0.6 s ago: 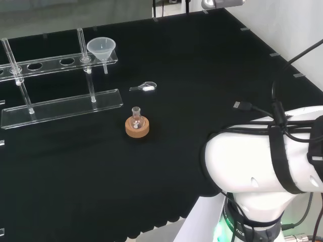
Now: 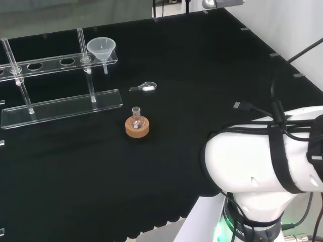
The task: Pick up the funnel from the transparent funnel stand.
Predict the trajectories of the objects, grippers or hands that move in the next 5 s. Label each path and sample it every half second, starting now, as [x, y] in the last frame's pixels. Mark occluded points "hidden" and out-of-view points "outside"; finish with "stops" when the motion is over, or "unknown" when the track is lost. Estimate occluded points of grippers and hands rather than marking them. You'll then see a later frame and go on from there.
robot's hand: outside outside outside outside [122, 6] [105, 19] [93, 29] [87, 39] [92, 43] [95, 44] [100, 47]

